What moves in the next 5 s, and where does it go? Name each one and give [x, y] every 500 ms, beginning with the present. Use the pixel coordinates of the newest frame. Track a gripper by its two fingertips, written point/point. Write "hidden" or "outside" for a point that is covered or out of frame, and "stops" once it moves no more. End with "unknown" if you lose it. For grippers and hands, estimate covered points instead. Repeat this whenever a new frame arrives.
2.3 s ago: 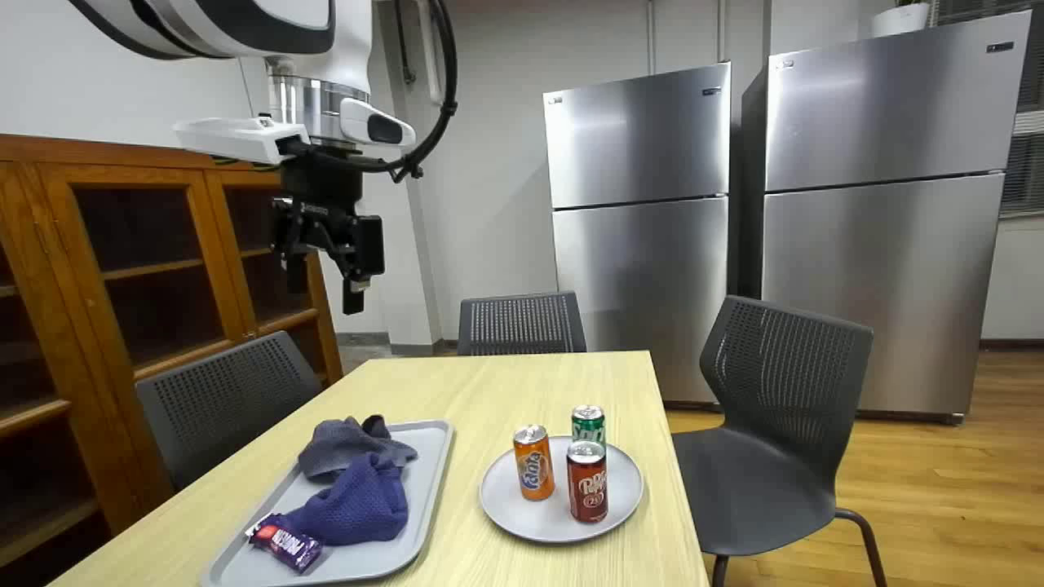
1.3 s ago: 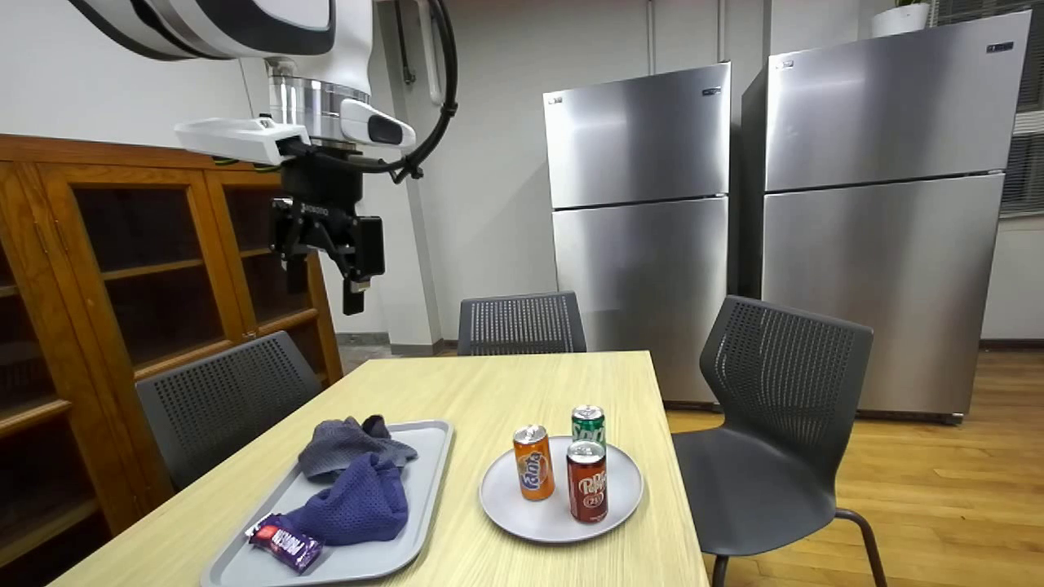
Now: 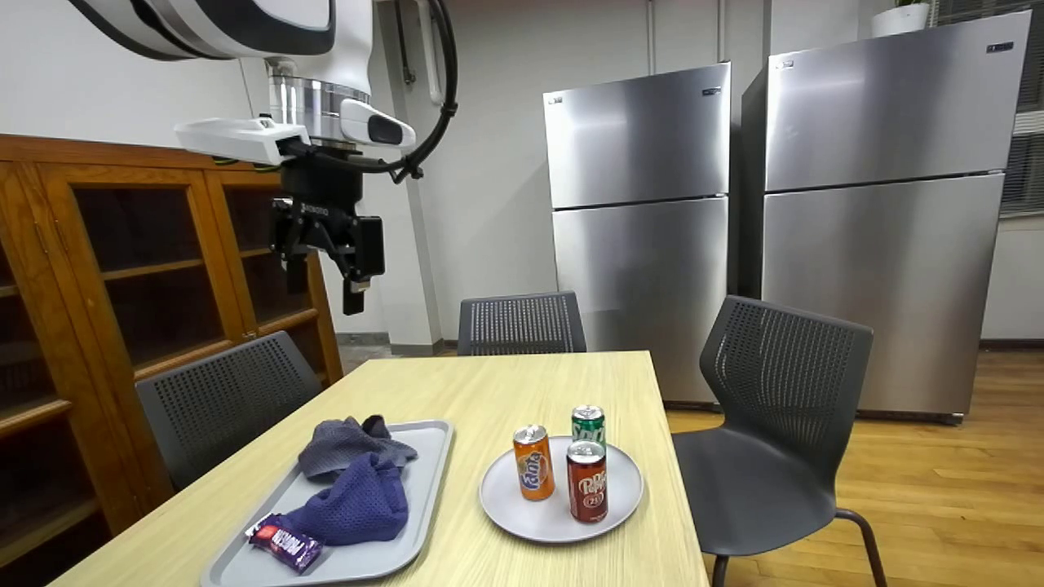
gripper: [357, 312]/[301, 295] [354, 324]/[298, 308] [351, 372]/[293, 361] [357, 407]/[300, 399] [358, 433]/[302, 426] [359, 432]/[302, 424] [365, 453]/[310, 447] [379, 467]/[329, 461] [380, 484]/[335, 473] [373, 491]/[331, 480] [372, 509]/[331, 499]

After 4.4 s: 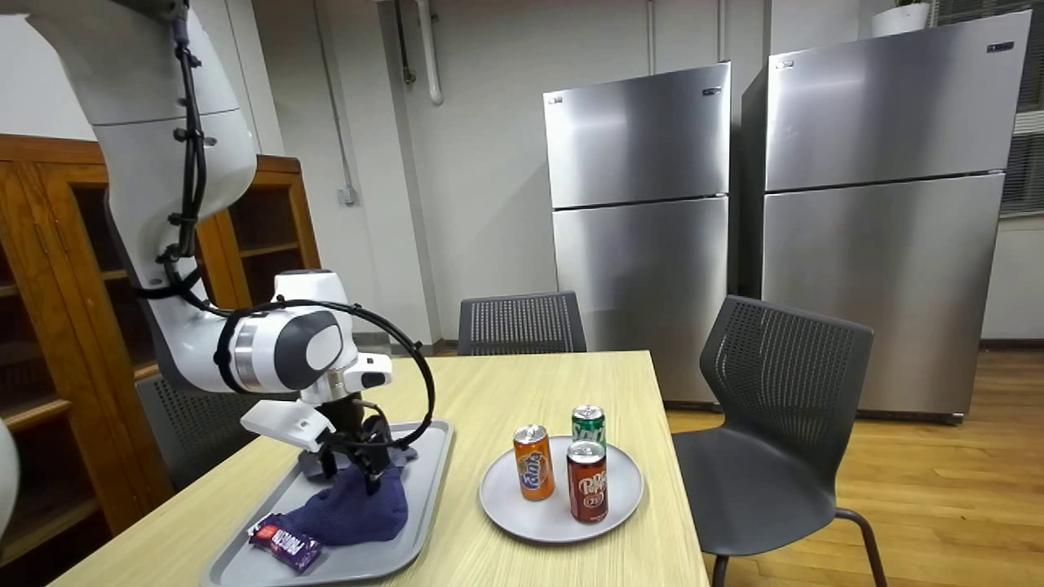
navy blue knitted cloth: [349, 505] [349, 507] [349, 507] [349, 507] [353, 497] [360, 478] [370, 458] [409, 431] [439, 419] [463, 416] [488, 414]
gripper: [374, 487]/[332, 476] [371, 507]/[331, 497] [373, 510]/[339, 502] [369, 510]/[357, 508] [365, 508]/[359, 506] [367, 487]/[361, 486] [390, 452]/[384, 450] [423, 427]/[418, 425] [451, 417]/[446, 415] [474, 416]/[469, 414] [499, 415]/[495, 413]

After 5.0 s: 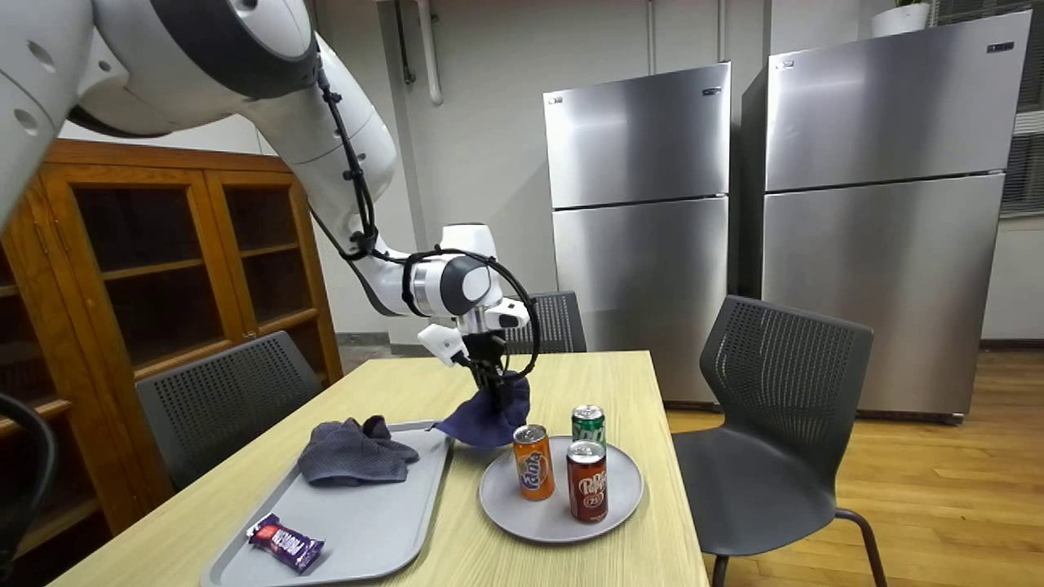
navy blue knitted cloth: [488, 414] [496, 412] [504, 409] [507, 416] [511, 424] stops
gripper: [499, 415]/[495, 413] [515, 414]/[511, 411] [514, 408]/[511, 405] [516, 416]/[510, 409] [514, 415]/[495, 400] [475, 401]/[448, 387] [422, 424]/[389, 412] [404, 425]/[369, 413] [390, 424]/[352, 415] [376, 423]/[336, 417] [371, 436]/[329, 433]

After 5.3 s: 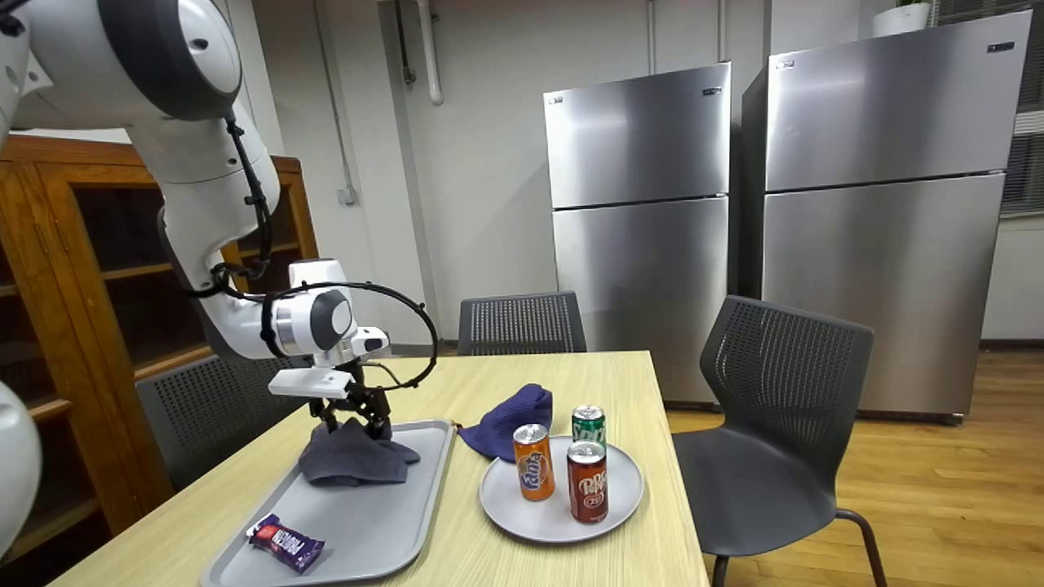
dark grey cloth: [352, 453] [354, 455] [355, 457] [355, 458] [349, 456] [310, 448] [271, 440] [234, 442] [214, 455] [220, 454] [232, 455]
gripper: [377, 435]/[336, 434] [390, 448]/[349, 448] [388, 452]/[353, 453] [376, 458]/[364, 458] [367, 449]/[362, 449] [349, 413]/[345, 413] [298, 399]/[293, 399] [243, 419]/[239, 418] [228, 431]/[224, 430] [234, 429]/[231, 428] [252, 432]/[249, 431]

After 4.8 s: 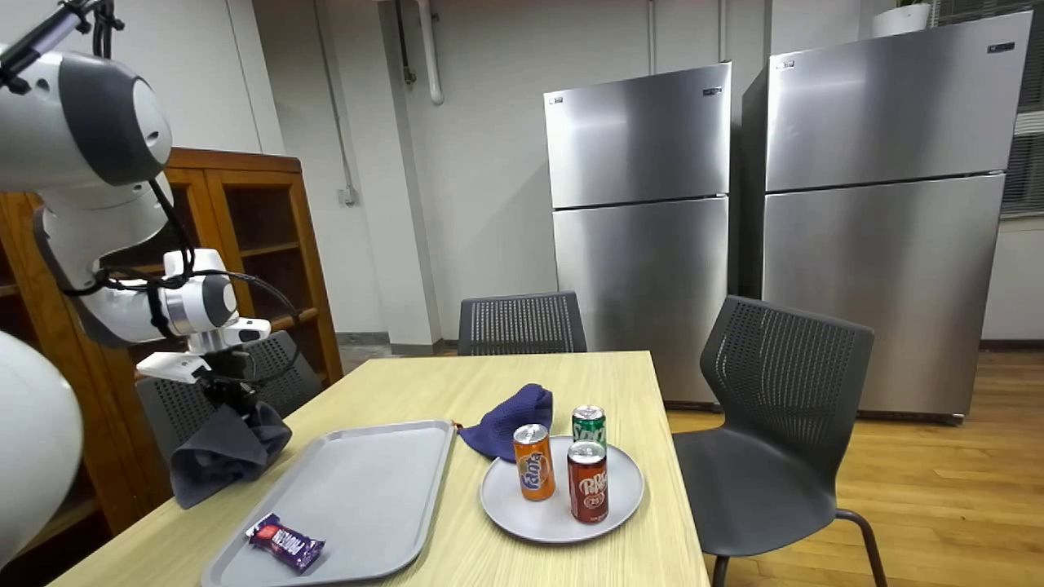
gripper: [245, 429]/[242, 428] [261, 442]/[258, 442] [267, 442]/[250, 440] [264, 413]/[231, 411] [254, 412]/[214, 415] [260, 431]/[209, 441] [292, 455]/[234, 478] [300, 461]/[241, 486] stops

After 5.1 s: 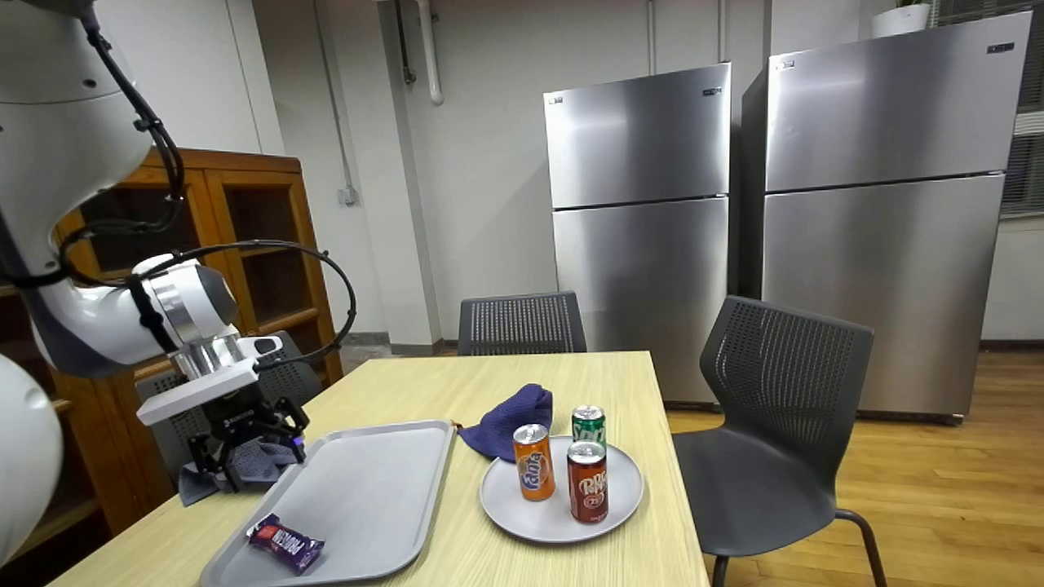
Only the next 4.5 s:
purple protein bar: [285, 543] [285, 543] [285, 543] [285, 543] [290, 542] [294, 542] [294, 536] [290, 514] [263, 498] [233, 488]
gripper: [301, 459]/[243, 487] [309, 478]/[250, 507] [319, 497]/[258, 528] [319, 510]/[257, 544] [320, 517]/[263, 549] [308, 531]/[286, 544] [302, 527]/[293, 533] [299, 504]/[290, 510] [271, 492]/[262, 497] [241, 480]/[232, 486]

